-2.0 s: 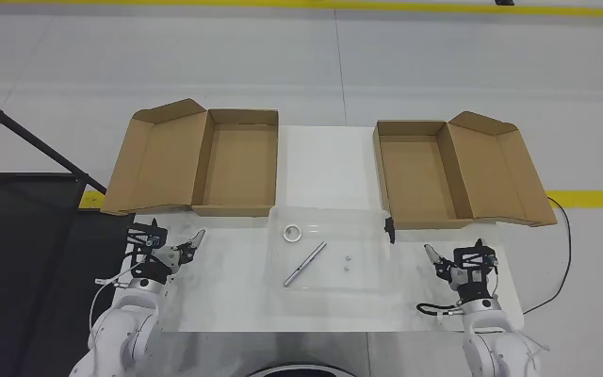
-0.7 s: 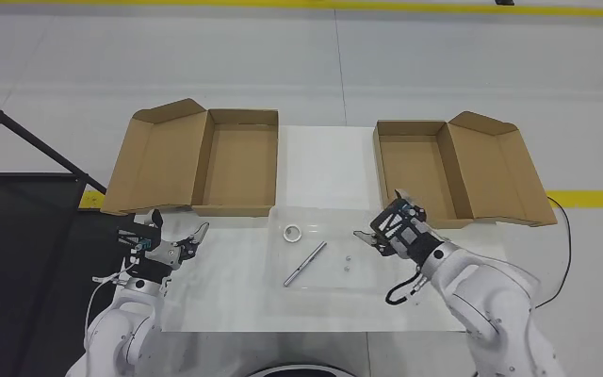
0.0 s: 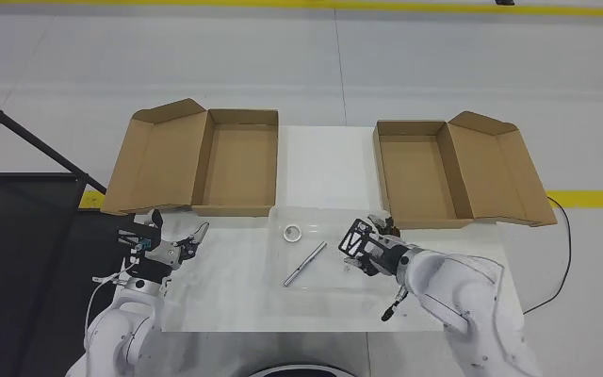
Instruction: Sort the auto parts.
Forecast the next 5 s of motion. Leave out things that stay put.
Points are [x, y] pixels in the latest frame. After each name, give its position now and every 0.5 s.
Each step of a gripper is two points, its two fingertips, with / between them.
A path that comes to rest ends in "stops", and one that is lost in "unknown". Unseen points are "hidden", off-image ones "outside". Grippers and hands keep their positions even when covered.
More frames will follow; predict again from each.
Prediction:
small metal nut: [348, 258] [348, 258] [348, 258] [348, 258] hidden hidden [415, 177] [416, 178] hidden hidden [418, 178]
robot's right gripper: [344, 263]/[375, 215] [342, 266]/[362, 228] [341, 262]/[353, 239] [343, 263]/[350, 246] [349, 232]/[349, 232] [397, 174]/[397, 174] [414, 177]/[415, 177] [405, 179]/[426, 169] [386, 197]/[427, 155] [345, 270]/[359, 223] [341, 276]/[346, 250]

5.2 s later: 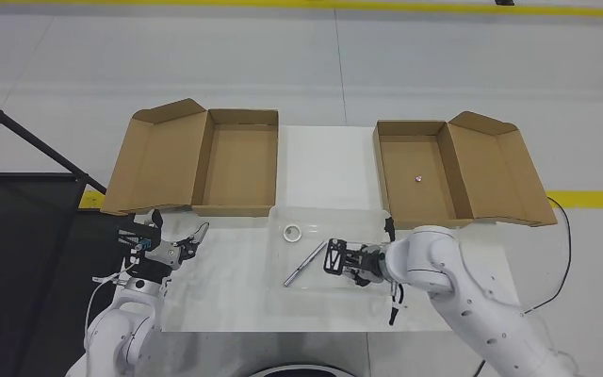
small metal nut: hidden hidden hidden [383, 210] [416, 196] stops
robot's left gripper: [151, 211]/[211, 226] [151, 211]/[211, 226] [151, 211]/[211, 226] [151, 211]/[211, 226] [151, 211]/[211, 226] [151, 211]/[211, 226] [167, 196]/[226, 221] [265, 181]/[296, 244] [279, 192]/[303, 257] [307, 206]/[315, 273] [310, 201]/[324, 267]
robot's right gripper: [342, 276]/[346, 256] [347, 269]/[347, 267] [351, 233]/[351, 232] [421, 183]/[422, 183] [417, 193]/[417, 193] [411, 193]/[424, 187] [406, 189]/[451, 167] [437, 230]/[500, 191] [440, 237]/[504, 197] stops

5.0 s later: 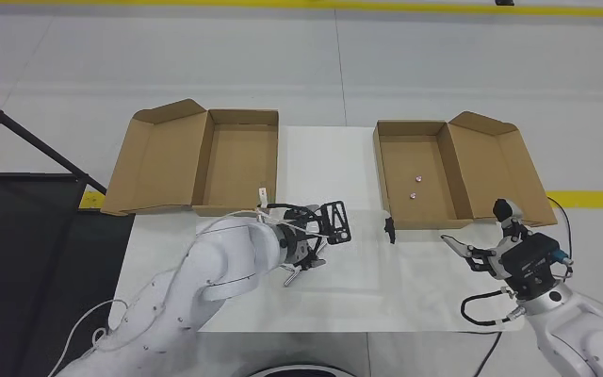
silver metal rod: [305, 264] [305, 264] [305, 264] [305, 264] [305, 264] [305, 264] [305, 264] [306, 262] [310, 259] [314, 245] [319, 225]
robot's left gripper: [310, 201]/[324, 267] [305, 208]/[322, 270] [304, 221]/[322, 280] [308, 230]/[331, 273] [304, 237]/[325, 266] [298, 245]/[320, 271] [297, 251]/[315, 273] [299, 255]/[314, 273] [305, 261]/[308, 264] [316, 244]/[318, 246] [317, 241]/[319, 243]

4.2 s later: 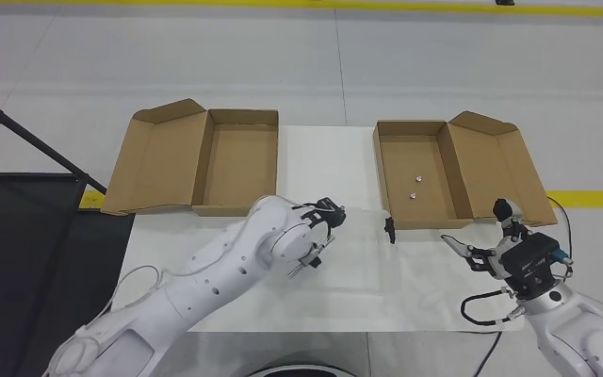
silver metal rod: [311, 257] [316, 237] [321, 217] [318, 196] [284, 174] [256, 156] [235, 146] [237, 157] [251, 165] [259, 165] [263, 165]
robot's left gripper: [311, 255]/[313, 257] [315, 242]/[317, 244] [324, 230]/[326, 232] [325, 196]/[326, 197] [279, 166]/[281, 166] [265, 160]/[267, 161] [233, 141]/[235, 141] [236, 158]/[240, 157] [230, 159]/[253, 155] [256, 148]/[281, 147] [236, 149]/[259, 149]
robot's right gripper: [440, 237]/[504, 197] [440, 237]/[504, 197] [440, 237]/[504, 197] [440, 237]/[504, 197] [440, 237]/[504, 197] [440, 237]/[504, 197] [440, 237]/[504, 197] [440, 237]/[504, 197] [440, 237]/[504, 197] [435, 236]/[500, 193] [380, 245]/[435, 177]

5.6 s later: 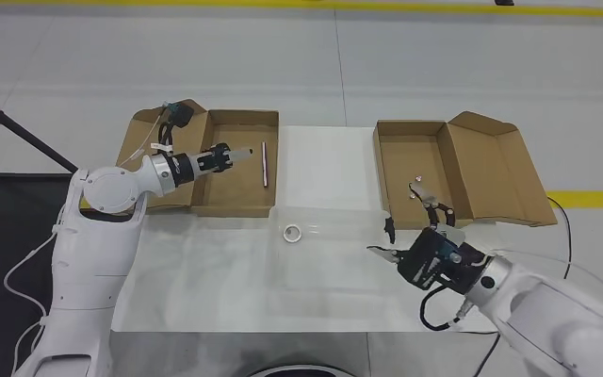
robot's left gripper: [228, 153]/[251, 151] [228, 153]/[251, 151] [228, 153]/[251, 151] [228, 153]/[251, 151] [232, 148]/[254, 149] [229, 149]/[247, 150] [231, 153]/[249, 153] [236, 166]/[251, 161] stops
robot's right gripper: [367, 249]/[414, 180] [338, 249]/[380, 193] [337, 249]/[379, 192] [337, 249]/[379, 192] [341, 240]/[389, 193] [329, 239]/[378, 214] [321, 249]/[369, 222] [299, 232]/[349, 235] [291, 235]/[341, 239] [281, 226]/[331, 236] [288, 229]/[325, 236]

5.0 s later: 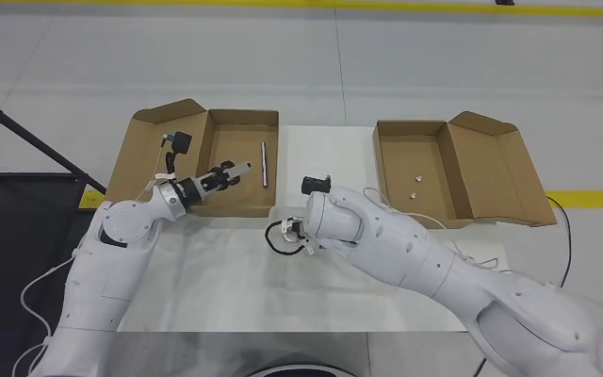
silver metal ring: [292, 233] [293, 233] [295, 234] [300, 232] [300, 225] [296, 206] [292, 205] [267, 188] [246, 181] [241, 179] hidden
robot's left gripper: [235, 169]/[249, 165] [233, 168]/[248, 164] [231, 166]/[244, 160] [231, 165]/[245, 158] [233, 164]/[247, 157] [223, 162]/[234, 153] [225, 161]/[233, 149] [199, 158]/[202, 142] [182, 160]/[181, 144] stops
robot's right gripper: [288, 229]/[325, 236] [291, 231]/[324, 238] [296, 231]/[316, 236] [305, 234]/[313, 236] [306, 226]/[307, 226] [302, 205]/[302, 205] [297, 202]/[298, 202] [271, 180]/[272, 180] [252, 179]/[252, 179] [237, 180]/[261, 180] [228, 151]/[275, 154]

